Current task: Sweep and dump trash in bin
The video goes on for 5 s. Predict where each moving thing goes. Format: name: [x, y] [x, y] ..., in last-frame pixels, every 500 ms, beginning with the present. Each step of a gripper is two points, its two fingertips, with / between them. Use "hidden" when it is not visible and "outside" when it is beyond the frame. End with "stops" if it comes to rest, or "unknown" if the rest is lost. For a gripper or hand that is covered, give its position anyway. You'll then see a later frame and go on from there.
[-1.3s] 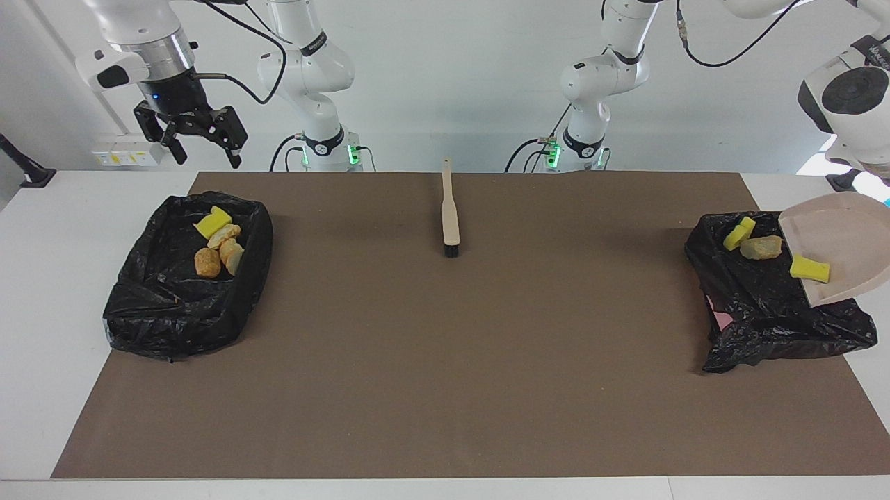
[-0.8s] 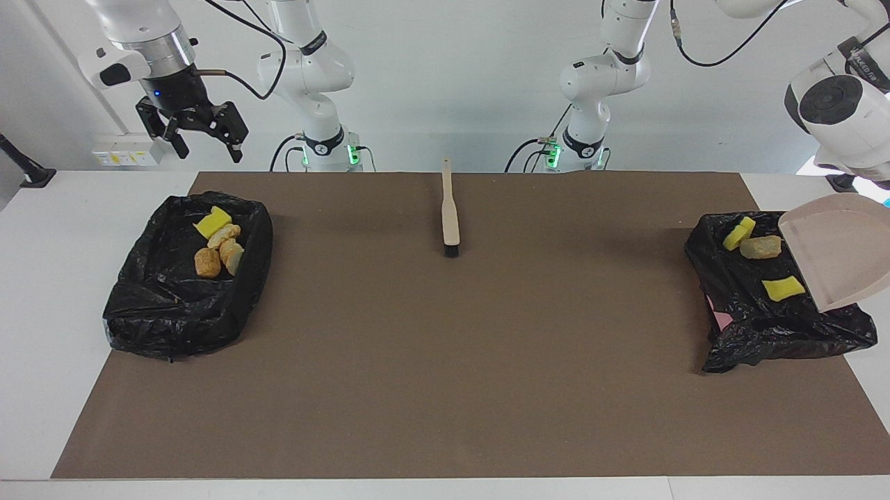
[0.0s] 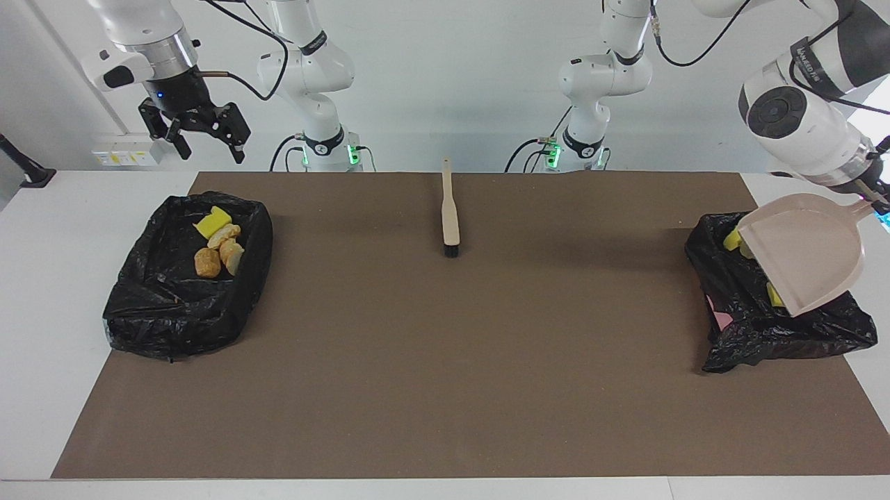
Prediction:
beige dustpan: [807, 250] [733, 252] [687, 257] [624, 257] [568, 253] [531, 262] [488, 295] [473, 310] [466, 315] [462, 318] [458, 321]
robot's left gripper: [821, 189]/[834, 199] [752, 192]/[767, 198] [691, 197]/[707, 200] [616, 191]/[631, 193] [559, 189]/[573, 190] [520, 204]/[534, 205] [481, 241]/[495, 243] [475, 255]/[488, 257] [468, 259]/[481, 261] [459, 267]/[478, 271] [451, 264]/[488, 271]

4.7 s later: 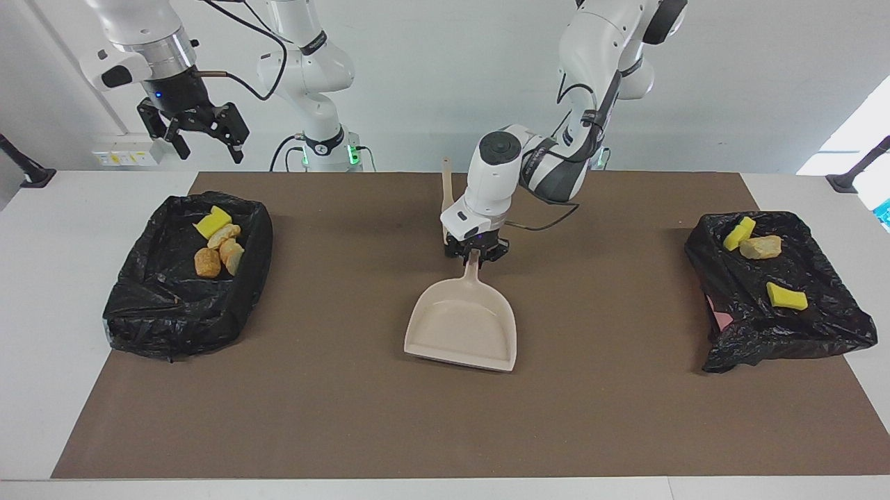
robot's left gripper: [455, 267]/[483, 272] [454, 263]/[491, 269] [488, 264]/[528, 266] [550, 272]/[591, 275] [623, 272]/[669, 279] [663, 258]/[712, 265] [668, 244]/[715, 246] [673, 242]/[721, 243] [676, 234]/[726, 233] [677, 199]/[727, 198] [675, 189]/[725, 188]

